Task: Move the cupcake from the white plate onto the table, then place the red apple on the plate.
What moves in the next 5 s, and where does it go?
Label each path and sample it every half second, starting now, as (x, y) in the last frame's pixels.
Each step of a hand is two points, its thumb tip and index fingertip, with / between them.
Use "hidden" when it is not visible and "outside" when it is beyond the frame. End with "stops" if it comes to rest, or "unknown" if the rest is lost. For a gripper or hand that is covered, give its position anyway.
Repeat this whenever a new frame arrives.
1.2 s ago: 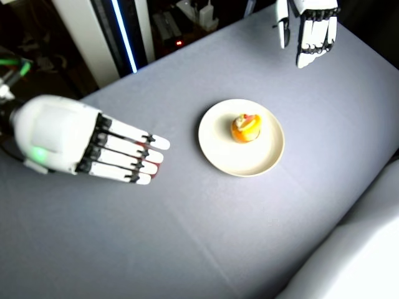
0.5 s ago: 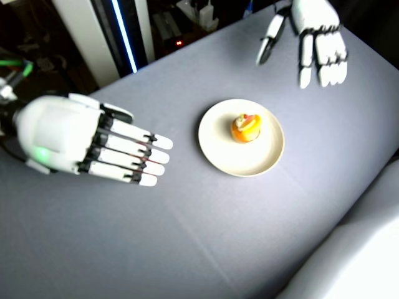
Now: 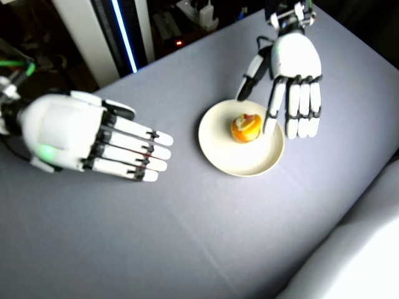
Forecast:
orange cupcake: (246, 128) (246, 128) (246, 126) (247, 124) (273, 90) (282, 78) (276, 83) stops
left robot hand: (133, 116)/(172, 141) (135, 130)/(154, 136) (135, 131)/(154, 137) (136, 131)/(155, 136) (138, 131)/(156, 136) (138, 129)/(156, 136) (137, 126)/(158, 137) (130, 123)/(167, 147) (130, 122)/(177, 149) (173, 113)/(208, 128) (216, 103)/(240, 106)
right robot hand: (239, 100)/(267, 135) (219, 111)/(244, 153) (230, 115)/(247, 146) (236, 120)/(248, 138) (262, 85)/(274, 105) (269, 75)/(284, 96) (258, 79)/(282, 103) (249, 66)/(285, 89) (246, 55)/(290, 71) stops

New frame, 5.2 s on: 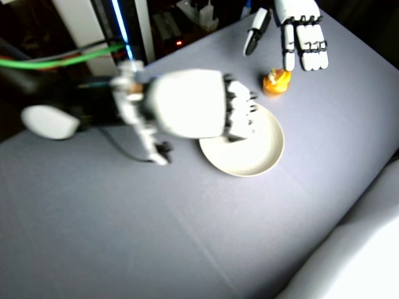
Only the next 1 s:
left robot hand: (234, 100)/(252, 98) (247, 111)/(265, 111) (229, 98)/(278, 109)
right robot hand: (246, 54)/(289, 70) (248, 55)/(291, 67) (253, 52)/(299, 59)

